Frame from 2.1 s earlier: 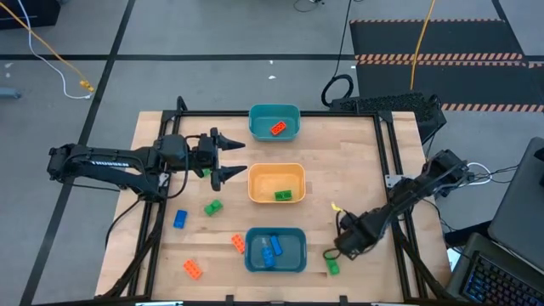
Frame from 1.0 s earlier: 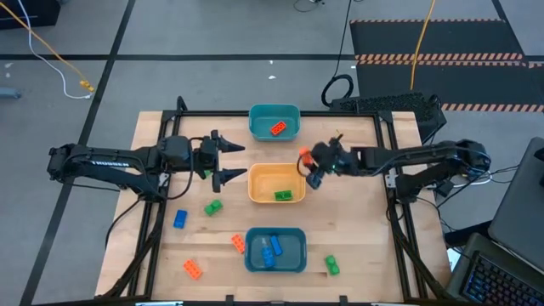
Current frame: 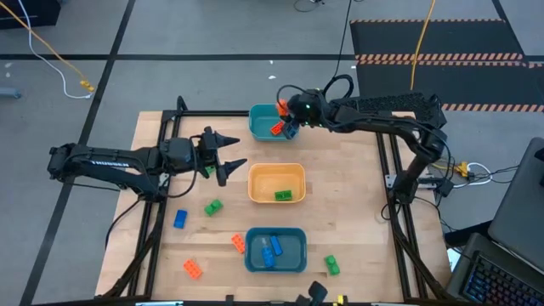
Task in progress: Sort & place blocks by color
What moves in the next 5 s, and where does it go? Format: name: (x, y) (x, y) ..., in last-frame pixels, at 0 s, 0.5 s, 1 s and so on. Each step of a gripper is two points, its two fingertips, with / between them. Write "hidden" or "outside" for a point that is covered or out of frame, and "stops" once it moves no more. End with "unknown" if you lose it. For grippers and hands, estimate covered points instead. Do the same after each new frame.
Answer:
orange block: (283, 108) (281, 114) (279, 125) stops
red-orange block: (278, 128) (273, 127) (264, 126) stops
green block: (207, 169) (207, 169) (207, 169) (207, 169) (207, 169) (207, 169) (207, 169) hidden hidden (238, 164) (252, 170)
robot's left gripper: (240, 140)/(247, 159) (240, 141)/(247, 160) (240, 143)/(246, 162) (218, 136)/(232, 149) (209, 145)/(222, 157) (198, 157)/(210, 170) (201, 158)/(214, 171) (202, 164)/(213, 177) (209, 165)/(213, 170) (236, 161)/(239, 167) (258, 168)/(260, 175)
robot's right gripper: (281, 116)/(285, 111) (285, 118)/(290, 112) (288, 124)/(295, 114) (283, 145)/(287, 132) (295, 169)/(297, 155) (304, 173)/(305, 158) stops

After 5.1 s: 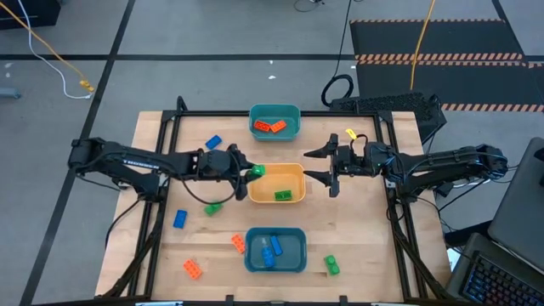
green block: (256, 171) (264, 174) (262, 190) stops
robot's left gripper: (259, 167)/(261, 176) (263, 166)/(265, 175) (263, 168)/(265, 177) (239, 178)/(240, 187) (231, 185)/(233, 194) (229, 213)/(227, 223) (231, 215)/(227, 231) (237, 227)/(229, 246) (242, 235)/(234, 253) (241, 235)/(234, 252) (233, 239)/(230, 247)

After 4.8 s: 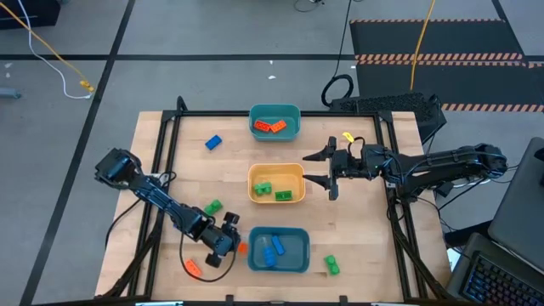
orange block: (240, 247) (224, 234) (226, 172) (246, 124) (260, 109) (267, 111) (280, 121) stops
blue block: (213, 142) (213, 142) (213, 142) hidden (213, 142) (213, 142) (213, 142) hidden hidden hidden (243, 156)
robot's left gripper: (237, 239)/(234, 247) (220, 229)/(218, 236) (222, 167)/(224, 175) (242, 124)/(246, 130) (255, 111)/(259, 117) (250, 109)/(259, 120) (215, 127)/(221, 138) (206, 134)/(212, 142) (208, 142)/(214, 150) (215, 136)/(218, 141) (240, 156)/(242, 162)

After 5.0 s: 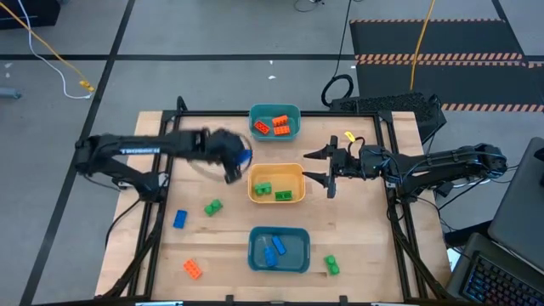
blue block: (243, 156) (269, 215) (273, 227) (288, 247) (293, 248) stops
blue block: (279, 245) (279, 245) (276, 243) (261, 242) (258, 246) stops
robot's left gripper: (240, 156)/(242, 162) (266, 211)/(266, 219) (266, 219)/(266, 229) (264, 229)/(263, 241) (267, 215)/(267, 227) (252, 173)/(253, 187) (241, 151)/(245, 162) (237, 143)/(241, 154) (234, 124)/(239, 135) (238, 130)/(241, 141) (240, 157)/(242, 168)
robot's right gripper: (302, 172)/(304, 156) (302, 173)/(304, 158) (303, 176)/(305, 162) (304, 179)/(305, 164) (311, 208)/(307, 195) (311, 199)/(307, 184) (315, 200)/(316, 187) (326, 233)/(331, 220) (331, 259)/(341, 249) (330, 270)/(341, 260) (330, 267)/(339, 257)

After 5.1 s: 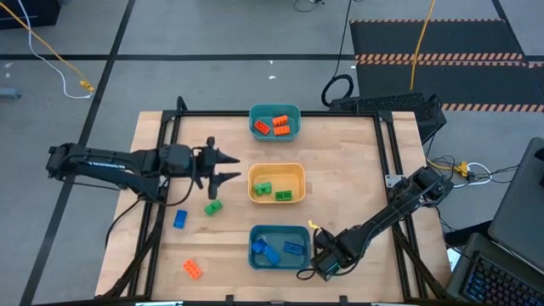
green block: hidden hidden (298, 191) (284, 174) (279, 180) stops
robot's left gripper: (240, 161)/(241, 173) (238, 183)/(236, 196) (227, 178)/(226, 191) (225, 170)/(226, 182) (216, 174)/(219, 185) (218, 179)/(222, 188) (207, 185)/(212, 194) (205, 195)/(210, 205) (203, 193)/(214, 208) (202, 195)/(214, 210) (208, 201)/(216, 211)
robot's right gripper: (332, 264)/(339, 256) (333, 238)/(335, 235) (302, 194)/(304, 190) (286, 178)/(288, 173) (284, 179)/(288, 169) (273, 175)/(277, 162) (271, 164)/(276, 150) (278, 148)/(284, 135) stops

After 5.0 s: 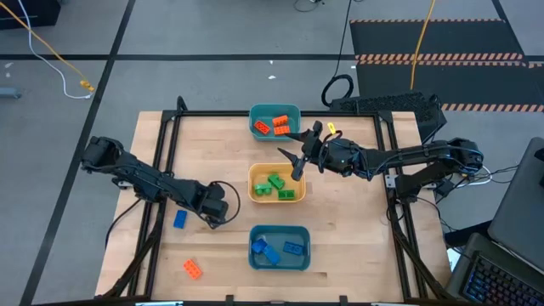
green block: hidden hidden (248, 184) (255, 186) (264, 189) (274, 192) stops
robot's left gripper: (208, 201)/(216, 211) (213, 201)/(216, 207) (240, 183)/(242, 190) (259, 180)/(261, 187) (266, 177)/(269, 189) (264, 176)/(267, 191) (243, 173)/(247, 187) (190, 183)/(200, 196) (178, 202)/(188, 214) (174, 215)/(184, 226) (177, 217)/(187, 227)

